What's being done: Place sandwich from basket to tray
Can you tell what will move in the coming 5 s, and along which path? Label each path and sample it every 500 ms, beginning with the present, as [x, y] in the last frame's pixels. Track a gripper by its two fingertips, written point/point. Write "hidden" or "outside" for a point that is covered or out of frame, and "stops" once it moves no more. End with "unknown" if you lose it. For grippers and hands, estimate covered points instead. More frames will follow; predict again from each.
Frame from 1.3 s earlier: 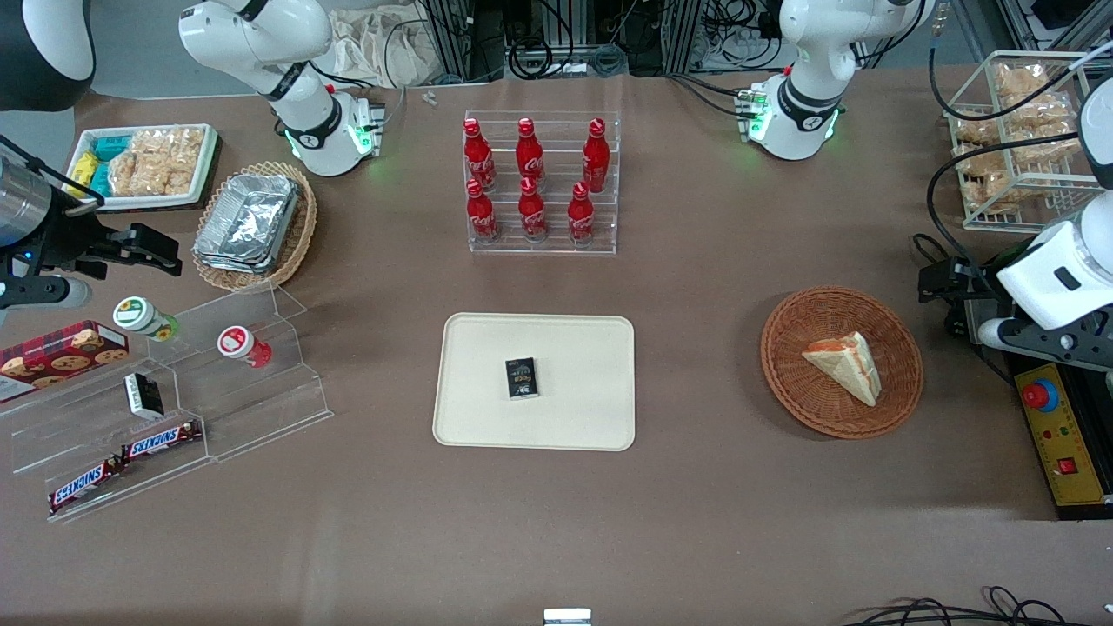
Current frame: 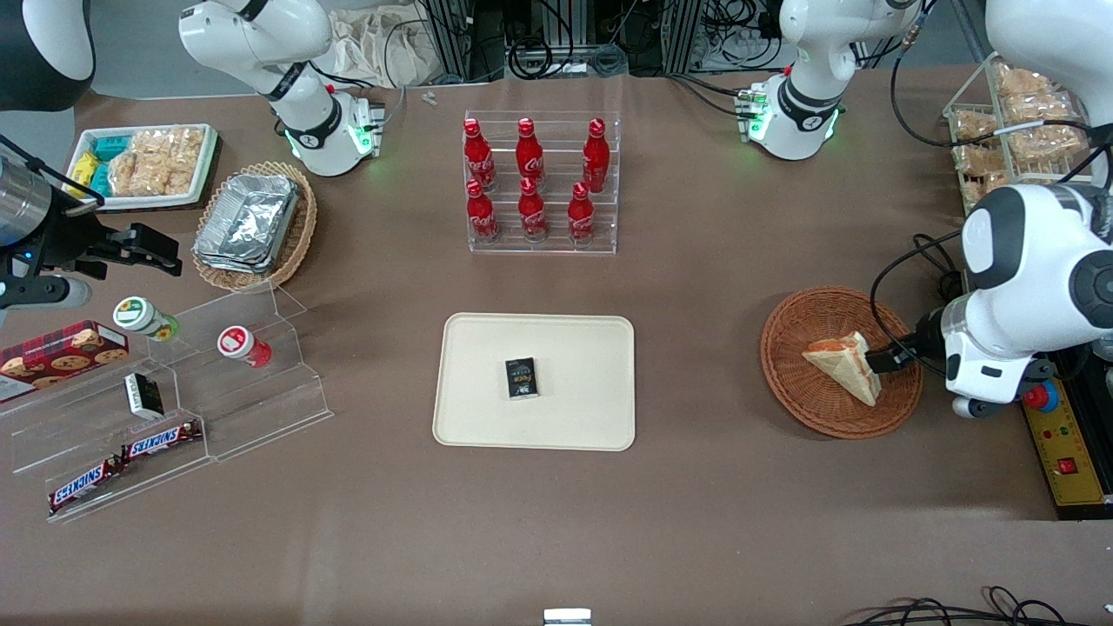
triangular wrapped sandwich: [847, 365] [847, 365] [847, 365] [847, 365] [851, 367] [864, 370] [827, 359] [685, 374] [615, 404] [598, 414] [596, 414]
gripper: [876, 368]/[921, 340] [861, 371]/[892, 335] [852, 376]/[877, 337] [839, 376]/[862, 339] [845, 373]/[855, 356] [877, 373]/[883, 364] [830, 352]/[841, 345] [673, 363]/[685, 361] [595, 402]/[606, 401] [590, 406]/[605, 405] [585, 403]/[630, 396]

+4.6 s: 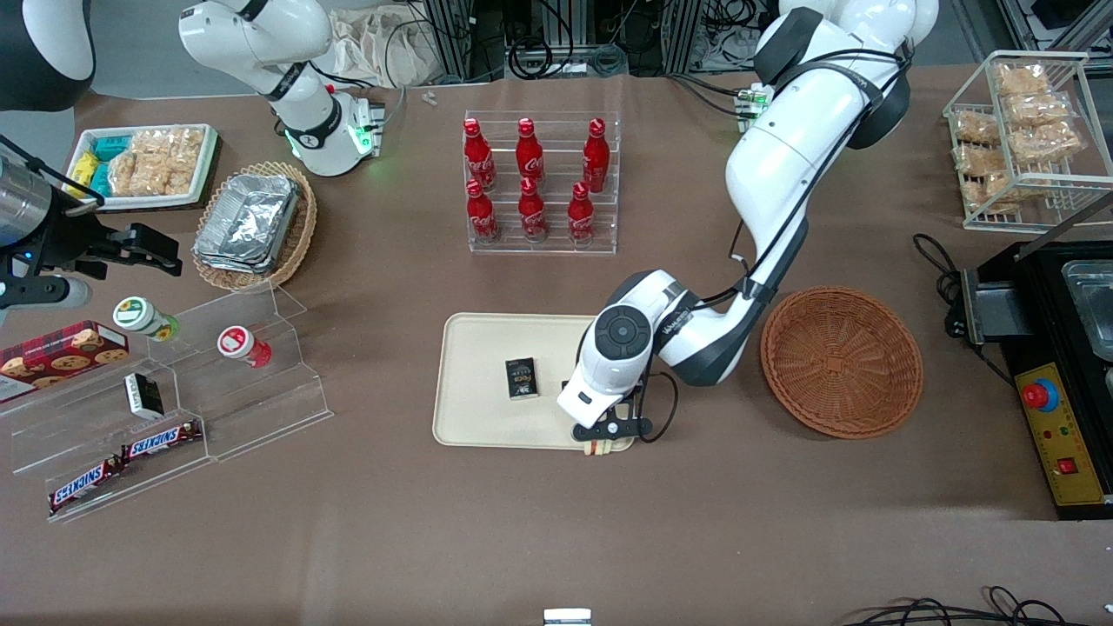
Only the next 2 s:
gripper: [587, 407]/[609, 405] [594, 407]/[643, 398] [693, 392]/[751, 380] [827, 314]/[892, 315] [865, 308]/[931, 314]

